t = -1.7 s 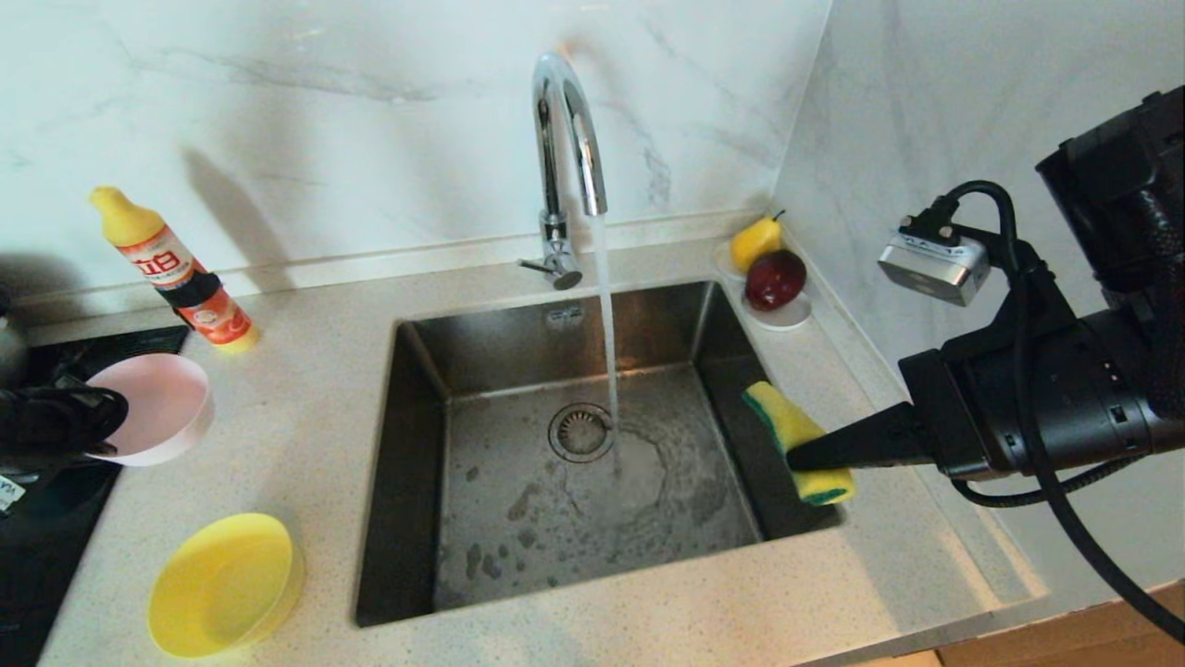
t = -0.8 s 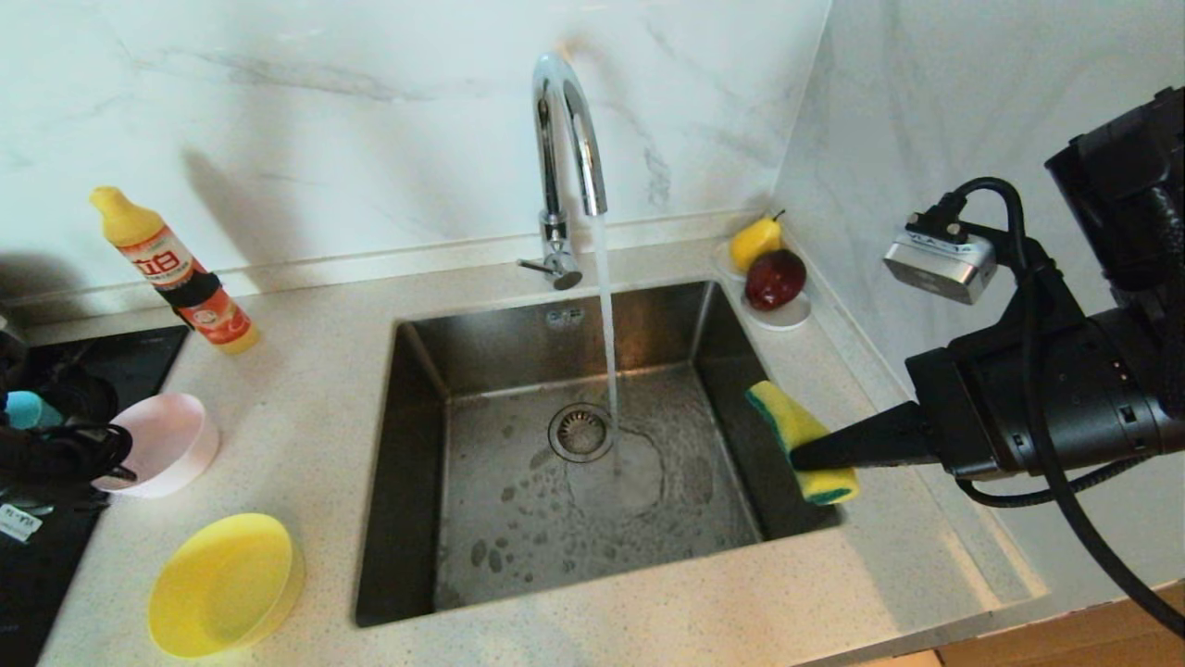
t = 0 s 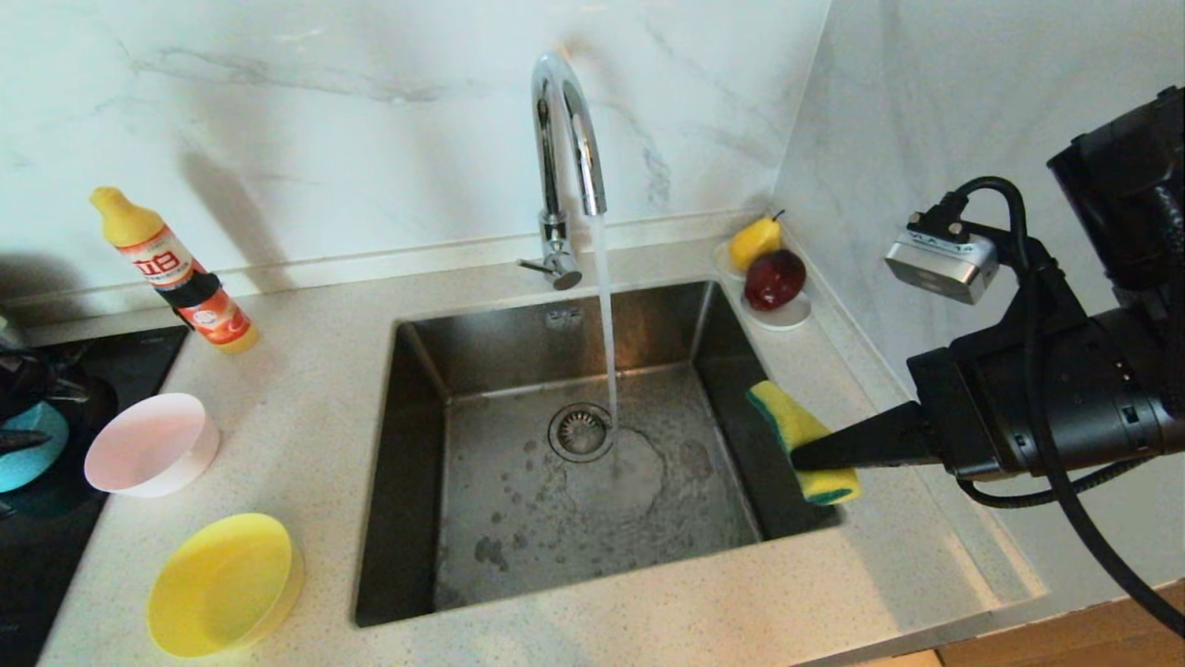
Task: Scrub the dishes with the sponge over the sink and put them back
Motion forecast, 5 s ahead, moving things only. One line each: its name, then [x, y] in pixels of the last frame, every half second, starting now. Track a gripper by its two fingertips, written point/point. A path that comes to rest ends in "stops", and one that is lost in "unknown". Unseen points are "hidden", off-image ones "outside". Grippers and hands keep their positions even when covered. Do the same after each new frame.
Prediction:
yellow bowl: [226, 585] [226, 585] [226, 585] [226, 585] [226, 585] [226, 585] [223, 574] [216, 554] [225, 526] [333, 459] [438, 399]
yellow and green sponge: [804, 443] [805, 447] [808, 453] [811, 456] [817, 456] [817, 454] [815, 455] [813, 456] [811, 459] [813, 467] [815, 474]
robot's left gripper: [46, 436]/[80, 396] [100, 500]/[102, 498] [96, 598]/[168, 559] [83, 629]/[188, 578] [93, 643]/[208, 588] [106, 653]/[220, 596] [143, 649]/[199, 620] [169, 622]/[171, 621] [174, 557]/[175, 556] [272, 449]/[273, 448] [401, 428]/[402, 427]
robot's right gripper: [794, 468]/[796, 468] [795, 472]/[796, 472] [798, 477]/[799, 477] [801, 480]/[802, 480] [806, 481]/[808, 481] [806, 480]/[808, 480] [807, 480]/[808, 480] [802, 481]/[804, 481] [802, 482]/[803, 482] [803, 493]/[804, 493] [806, 502]/[807, 502]

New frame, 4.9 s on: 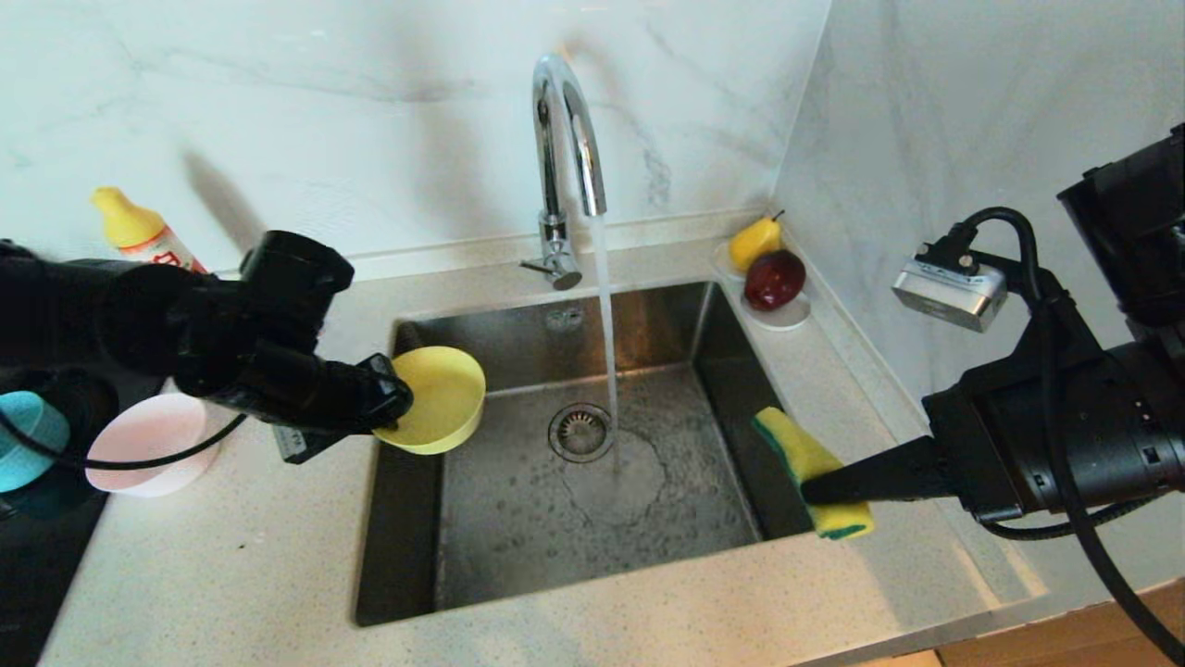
yellow bowl: [426, 400] [517, 393] [574, 393] [584, 396] [595, 400] [591, 391] [545, 340] [483, 253] [440, 152] [422, 133] [455, 207]
yellow and green sponge: [815, 474] [817, 474] [820, 471] [820, 475] [820, 479] [824, 481] [825, 482] [823, 486] [822, 495] [823, 497] [807, 493]
robot's left gripper: [386, 429]/[388, 428] [476, 418]/[477, 418] [531, 416]/[532, 416] [549, 424]/[550, 423] [555, 420]/[557, 419] [553, 419]/[554, 419] [494, 364]/[495, 363] [436, 273]/[438, 272] [382, 143]/[383, 143] [361, 112]/[362, 112] [401, 258]/[403, 258]
robot's right gripper: [806, 501]/[807, 501] [807, 502]/[808, 502] [812, 498]/[813, 498] [814, 502]/[815, 502] [811, 508]/[813, 508] [816, 508]/[817, 508] [817, 510]/[819, 510] [814, 515]/[815, 515] [813, 526]/[814, 526] [814, 527]/[815, 527] [814, 512]/[815, 512]

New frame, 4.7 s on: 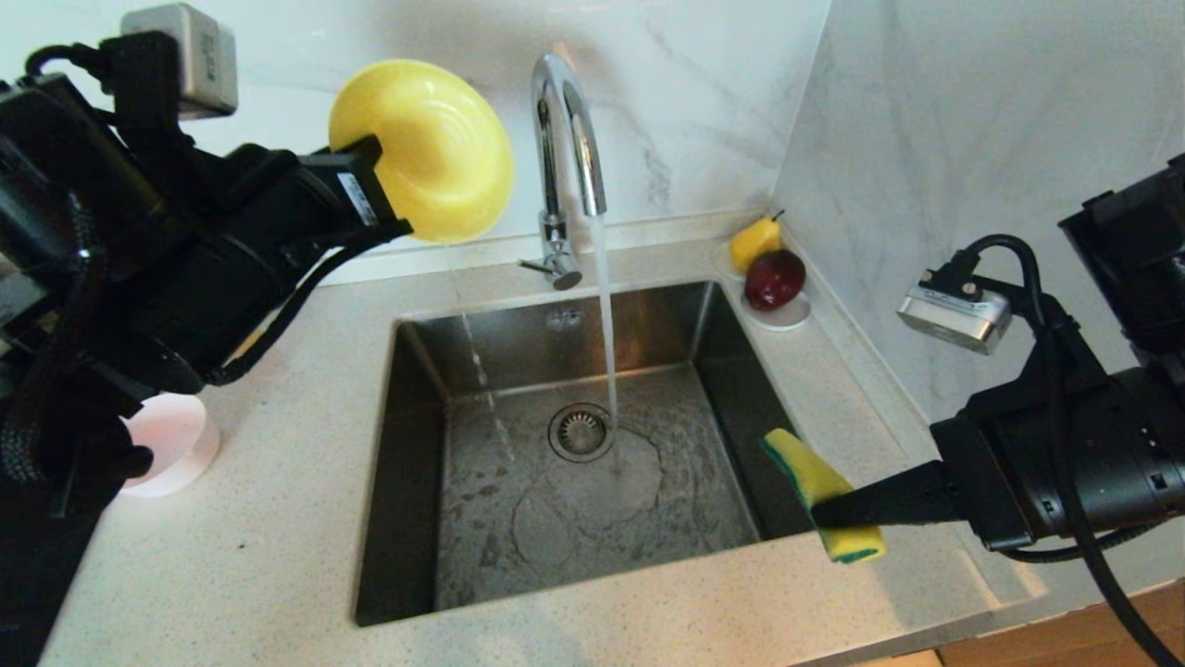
yellow bowl: [422, 150] [483, 257] [544, 363] [598, 407] [635, 407] [635, 397] [638, 410] [641, 424] [635, 415] [624, 396] [617, 384]
yellow and green sponge: [824, 497] [793, 490] [762, 484] [727, 478] [694, 467] [677, 440] [664, 422] [651, 404] stops
robot's left gripper: [370, 149]/[372, 149] [425, 355]/[426, 355] [486, 389]/[487, 389] [555, 390]/[557, 390] [580, 393]/[581, 393] [576, 382]/[577, 382] [583, 396]/[585, 396] [582, 416]/[584, 416] [579, 410]/[580, 411] [566, 387]/[568, 387] [556, 364]/[558, 364]
robot's right gripper: [816, 525]/[817, 525] [808, 496]/[810, 495] [769, 489]/[770, 489] [712, 515]/[713, 515] [677, 500]/[678, 500] [665, 457]/[667, 457] [649, 421]/[651, 421] [649, 386]/[650, 387] [678, 386]/[679, 386] [675, 410]/[676, 410] [642, 457]/[643, 457]

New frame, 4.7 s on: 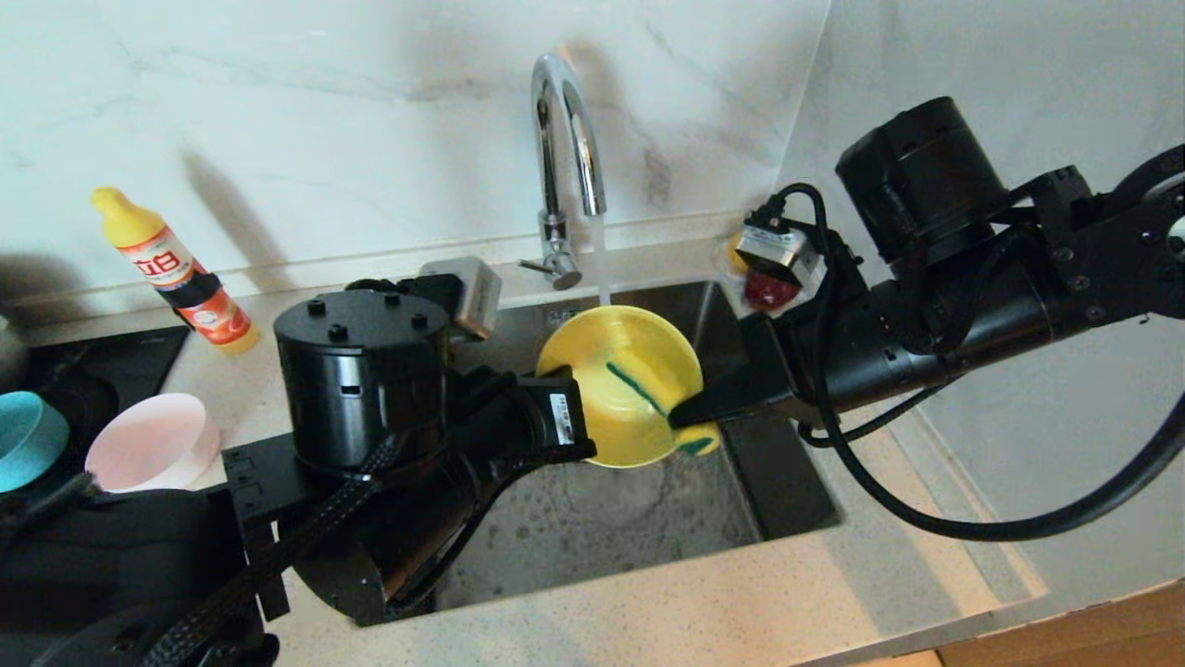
yellow bowl: [618, 387] [615, 381] [612, 375] [606, 379] [618, 419] [625, 439] [625, 423] [611, 397] [589, 380] [559, 384] [561, 399]
yellow and green sponge: [661, 396] [649, 413] [636, 429] [652, 416] [644, 411] [632, 415] [632, 430] [643, 448] [653, 464] [703, 430] [749, 431]
robot's left gripper: [560, 372]/[562, 372] [557, 362]/[558, 362] [559, 362]/[561, 362] [546, 360]/[548, 360] [554, 392]/[555, 392] [568, 422]/[569, 422] [565, 399]/[566, 399] [560, 375]/[562, 375] [539, 364]/[540, 364] [506, 373]/[507, 373] [508, 411]/[509, 411]
robot's right gripper: [666, 426]/[668, 427] [618, 469]/[620, 469] [610, 481]/[612, 481] [659, 438]/[660, 438] [657, 416]/[659, 416] [630, 416]/[632, 416] [645, 451]/[646, 451] [618, 493]/[619, 493] [618, 511]/[620, 511] [692, 439]/[693, 439] [741, 447]/[743, 447]

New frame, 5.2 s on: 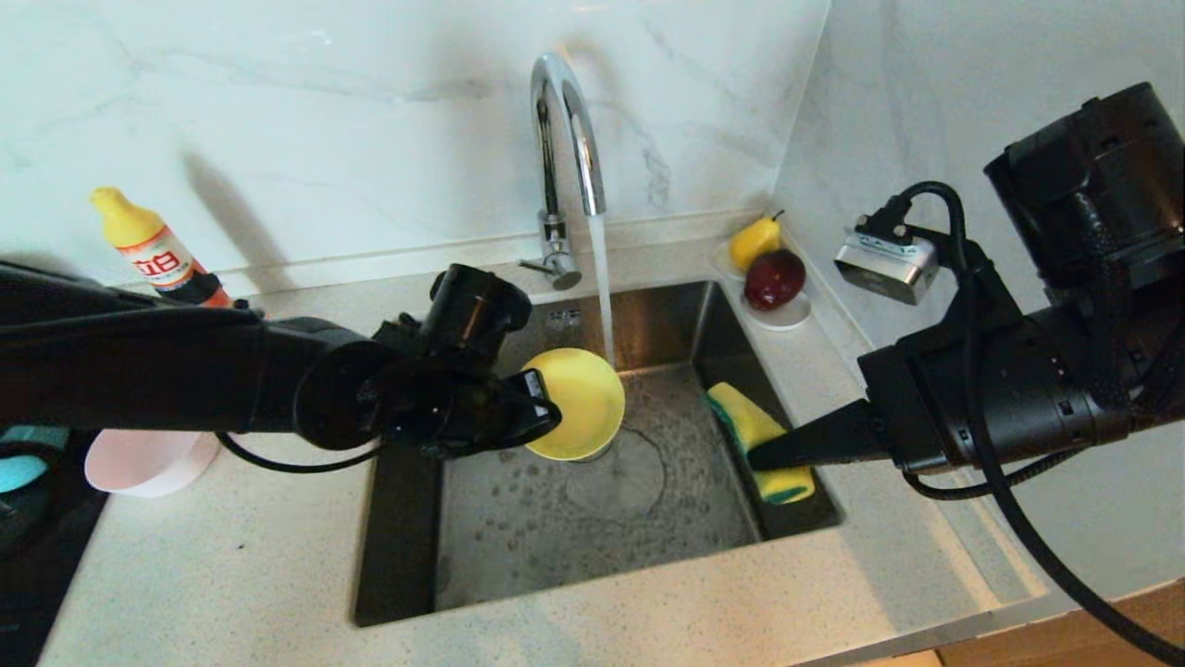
yellow bowl: [568, 404] [590, 384] [603, 376] [600, 386] [594, 400] [509, 372] [454, 295] [400, 214] [346, 133] [333, 199] [297, 311]
yellow and green sponge: [761, 445] [763, 454] [765, 459] [765, 458] [767, 458] [768, 466] [765, 469] stops
robot's left gripper: [522, 419]/[523, 418] [553, 402]/[554, 401] [562, 392]/[563, 392] [557, 405]/[558, 404] [549, 421]/[550, 421] [461, 395]/[462, 394] [397, 308]/[398, 308] [342, 197]/[343, 196] [297, 138]/[299, 137] [289, 159]/[291, 159] [238, 318]/[240, 318]
robot's right gripper: [750, 468]/[751, 468] [752, 480]/[753, 481] [754, 482]/[755, 482] [756, 479]/[758, 479] [757, 484]/[759, 484] [758, 490]/[759, 490] stops

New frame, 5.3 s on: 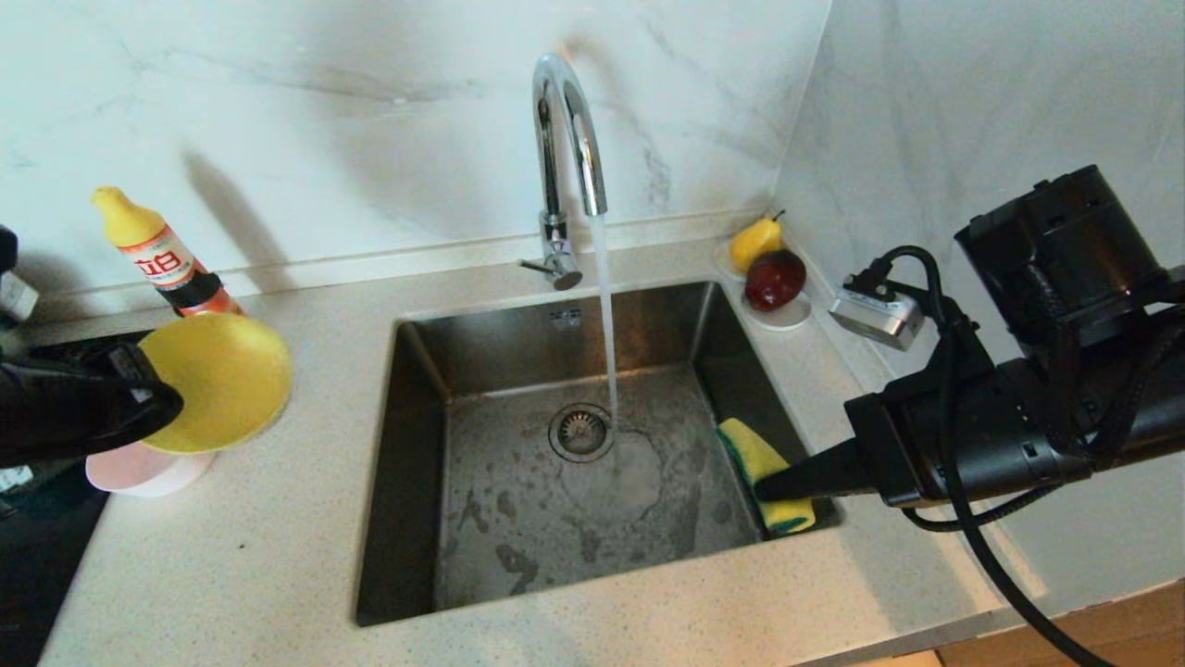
yellow bowl: [207, 384] [204, 463] [197, 517] [198, 526] stops
robot's left gripper: [160, 419]/[162, 418] [157, 511]/[158, 509] [148, 569]/[150, 568] [162, 580]/[164, 578] [114, 591]/[171, 535] [68, 454]/[118, 410] [192, 283]/[193, 283] [216, 212]/[218, 212] outside outside outside
robot's right gripper: [756, 500]/[758, 500] [758, 502]/[759, 502] [760, 509]/[761, 509] [761, 513]/[762, 513] [761, 513]/[762, 513] [761, 513]/[763, 513] [764, 515]/[765, 515] [760, 508]/[761, 508] [766, 517]/[768, 517] stops

